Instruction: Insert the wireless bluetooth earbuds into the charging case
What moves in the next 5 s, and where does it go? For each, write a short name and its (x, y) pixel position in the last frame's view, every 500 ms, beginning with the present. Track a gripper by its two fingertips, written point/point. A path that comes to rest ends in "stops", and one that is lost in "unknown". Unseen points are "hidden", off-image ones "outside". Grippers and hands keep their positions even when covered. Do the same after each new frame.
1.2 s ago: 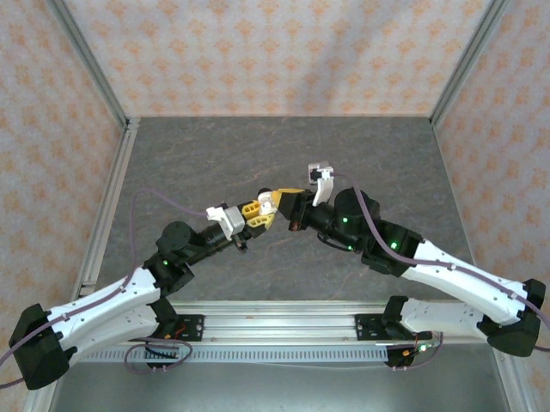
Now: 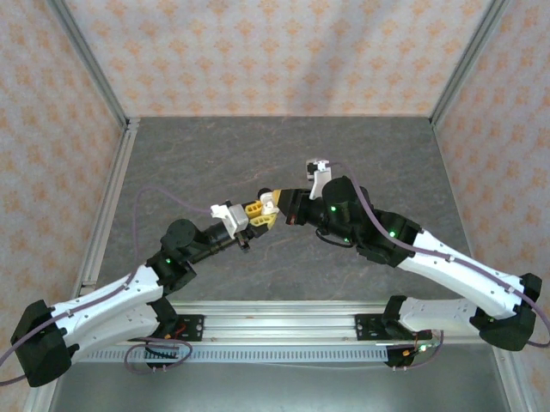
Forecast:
white earbud charging case: (270, 204) (270, 204) (269, 204) (269, 205) (272, 207) (278, 212) (282, 217) hidden hidden hidden hidden
white earbud: (271, 204) (271, 205) (271, 206) (271, 206) (275, 208) (283, 213) hidden hidden hidden hidden hidden
robot's left gripper: (272, 207)/(274, 212) (272, 208)/(275, 213) (273, 208)/(275, 213) (273, 208)/(276, 213) (274, 209)/(276, 214) (279, 214)/(281, 220) (283, 218)/(284, 223) (281, 213)/(283, 218) (282, 209)/(285, 211) (274, 238)/(280, 240) (231, 206)/(259, 214)
robot's right gripper: (277, 195)/(278, 194) (278, 195)/(280, 195) (276, 199)/(278, 199) (275, 200)/(283, 201) (278, 201)/(292, 202) (287, 184)/(298, 186) (284, 203)/(289, 204) (295, 208)/(302, 209) (325, 209)/(352, 211) (354, 209)/(387, 217) (381, 199)/(413, 209)

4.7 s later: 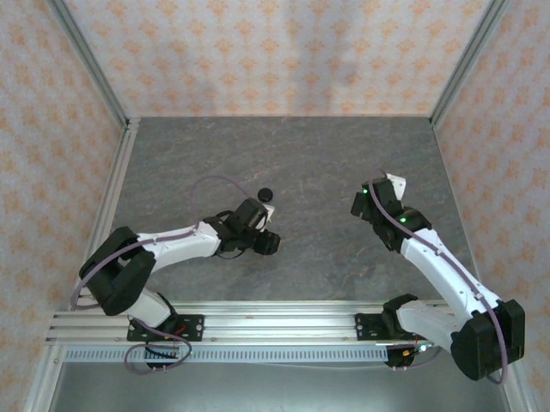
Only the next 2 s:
robot's left gripper: (264, 238)/(276, 243) (192, 186)/(224, 190) (158, 207)/(189, 203) (170, 192)/(200, 191) (170, 192)/(200, 191)
robot's right gripper: (364, 202)/(397, 211) (385, 203)/(415, 213) (376, 193)/(405, 201) (380, 186)/(409, 196) (380, 186)/(408, 196)

